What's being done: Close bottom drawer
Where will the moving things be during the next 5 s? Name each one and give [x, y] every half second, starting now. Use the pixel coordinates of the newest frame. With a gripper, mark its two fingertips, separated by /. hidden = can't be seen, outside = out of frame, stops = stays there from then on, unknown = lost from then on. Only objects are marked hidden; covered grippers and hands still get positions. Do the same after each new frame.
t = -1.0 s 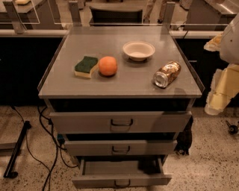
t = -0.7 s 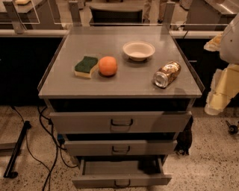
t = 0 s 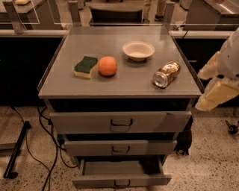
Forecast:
robot gripper with yellow fingers: [199, 76]/[198, 108] [188, 109]/[188, 118] [179, 133]/[179, 137] [172, 151]/[171, 155] [166, 168]/[166, 172] [164, 174]/[164, 177] [163, 180]/[163, 183] [160, 184]/[160, 188] [158, 187]/[158, 190] [157, 189]/[157, 190] [156, 190]/[156, 190]

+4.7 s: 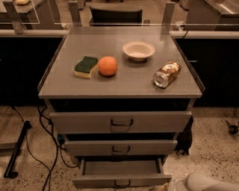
gray drawer with black handle: [122, 171] [122, 171] [122, 171] [122, 171] [122, 171] [122, 170] [121, 166] [121, 163] [121, 160] [121, 158] [121, 157]
robot gripper with yellow fingers: [156, 190]/[157, 190] [155, 190]/[156, 190] [152, 189]/[153, 190] [149, 186]/[149, 188] [147, 183]/[147, 185] [146, 180]/[146, 182] [145, 176]/[145, 179] [145, 173]/[144, 175] [144, 169]/[143, 171] [142, 166]/[142, 168] [142, 165]/[141, 167]

